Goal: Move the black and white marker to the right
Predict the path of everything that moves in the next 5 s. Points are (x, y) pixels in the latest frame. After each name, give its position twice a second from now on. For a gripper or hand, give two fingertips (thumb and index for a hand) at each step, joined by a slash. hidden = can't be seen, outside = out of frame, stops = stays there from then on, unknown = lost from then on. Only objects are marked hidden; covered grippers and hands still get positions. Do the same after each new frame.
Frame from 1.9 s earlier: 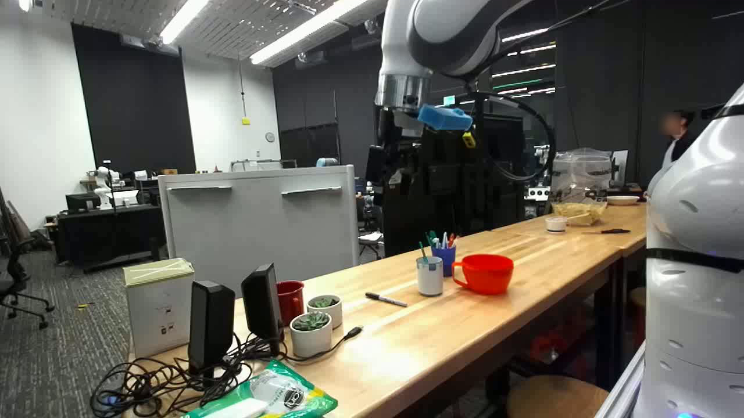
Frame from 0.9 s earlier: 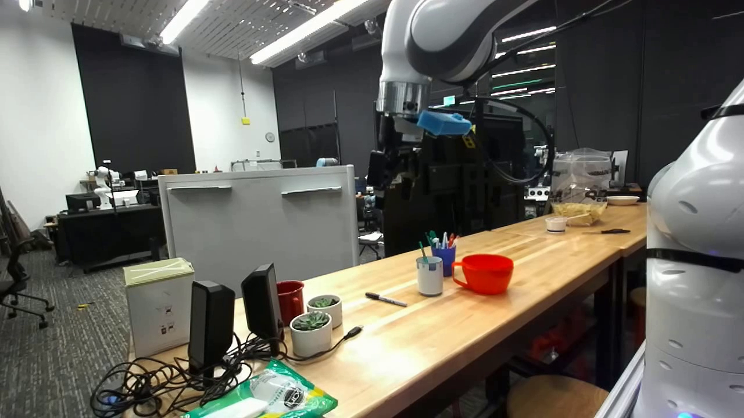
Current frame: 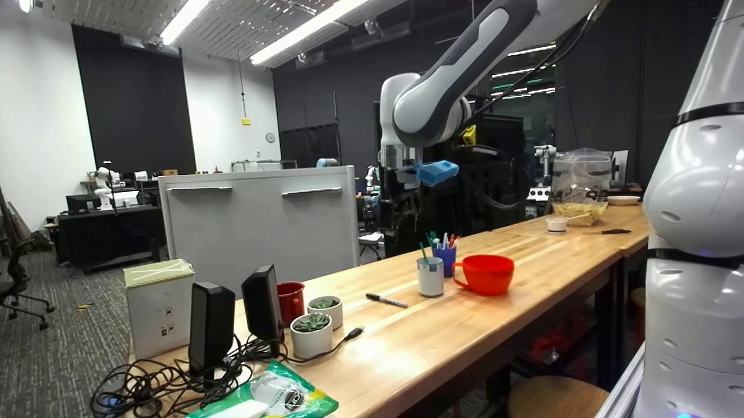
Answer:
human hand: outside outside outside outside outside (85, 230)/(83, 235) (52, 237)/(49, 242) (26, 257)/(25, 263) outside outside outside
gripper: (410, 233)/(393, 246) (409, 238)/(393, 250) (413, 263)/(396, 276) (412, 270)/(395, 281) (412, 269)/(394, 280) (404, 275)/(387, 286) (397, 282)/(380, 294) (397, 286)/(381, 298) (395, 292)/(380, 304) (396, 296)/(382, 307) (392, 296)/(386, 301)

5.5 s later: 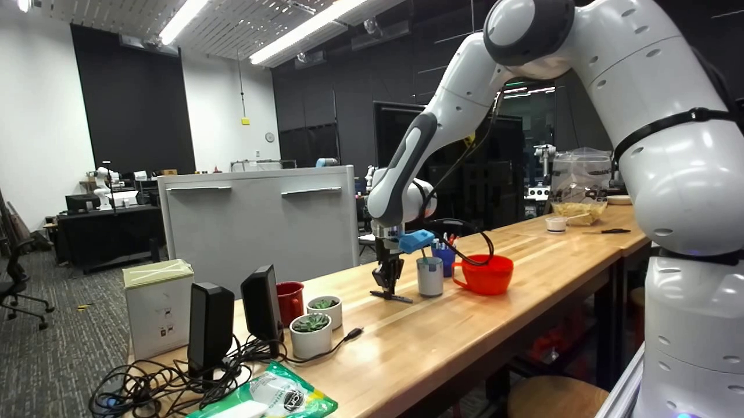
black and white marker: (391, 296) (385, 281) (380, 265) (376, 251) (376, 248) (376, 245) (383, 228) (394, 206) (412, 198) (424, 195) (427, 193)
gripper: (390, 297)/(388, 299) (381, 290)/(378, 292) (374, 267)/(371, 269) (375, 252)/(372, 254) (375, 254)/(373, 256) (375, 251)/(372, 253) (379, 230)/(376, 232) (393, 207)/(390, 209) (413, 199)/(410, 201) (426, 196)/(423, 197) (428, 194)/(425, 195)

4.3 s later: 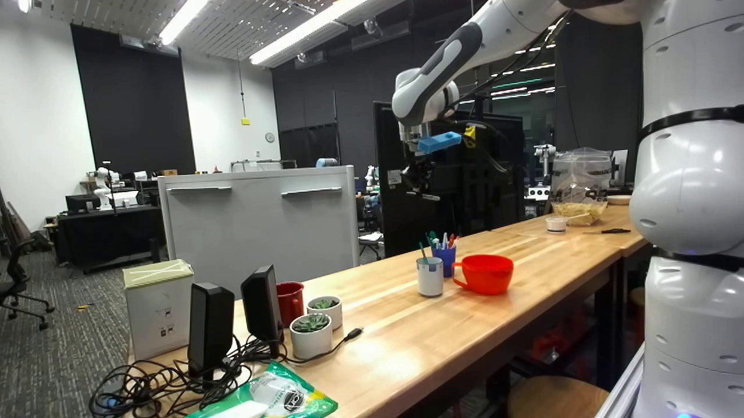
black and white marker: (423, 195) (426, 193) (428, 193) (434, 191) (445, 188) (457, 188) (459, 188) (459, 188) (461, 188) (469, 189) (478, 192)
human hand: outside outside outside outside outside (64, 268)/(62, 278) (100, 257)/(97, 264) (116, 241)/(114, 246) outside outside outside
gripper: (423, 197)/(420, 199) (428, 194)/(425, 195) (428, 195)/(425, 196) (433, 193)/(430, 194) (446, 189)/(443, 190) (461, 188)/(458, 189) (461, 189)/(458, 190) (461, 189)/(458, 190) (461, 189)/(458, 190) (473, 188)/(470, 189) (479, 193)/(475, 194)

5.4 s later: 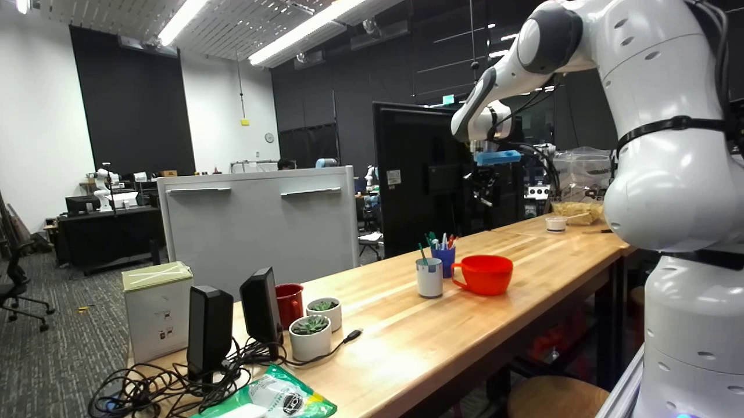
black and white marker: (482, 199) (490, 212) (492, 215) (494, 217) (494, 217) (495, 222) (497, 230) (499, 236) (500, 239) (502, 244) (505, 252)
gripper: (483, 200)/(479, 200) (491, 213)/(488, 214) (496, 217)/(492, 217) (496, 217)/(492, 218) (496, 217)/(492, 218) (496, 221)/(493, 222) (498, 231)/(494, 231) (501, 237)/(498, 238) (502, 240)/(498, 240) (502, 243)/(499, 244) (506, 250)/(502, 251)

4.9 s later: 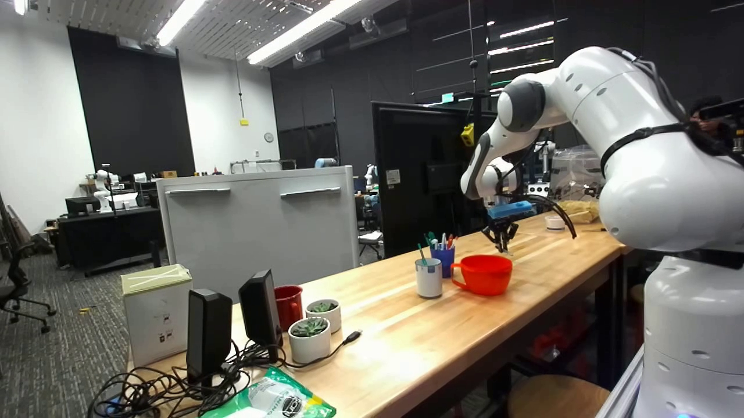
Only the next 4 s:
clear plastic bag of yellow food: (580, 188) (580, 188) (580, 188) (580, 188) (580, 188) (580, 187) (584, 185) (598, 184) (608, 182)
human hand: outside outside outside outside outside outside (592, 148)/(587, 146) (603, 156)/(598, 152) (611, 161)/(606, 157)
gripper: (505, 250)/(502, 251) (506, 253)/(503, 253) (510, 250)/(496, 253) (512, 242)/(490, 247) (509, 231)/(488, 237) (509, 221)/(489, 228) (508, 220)/(490, 227) (505, 224)/(490, 230) (499, 224)/(485, 230)

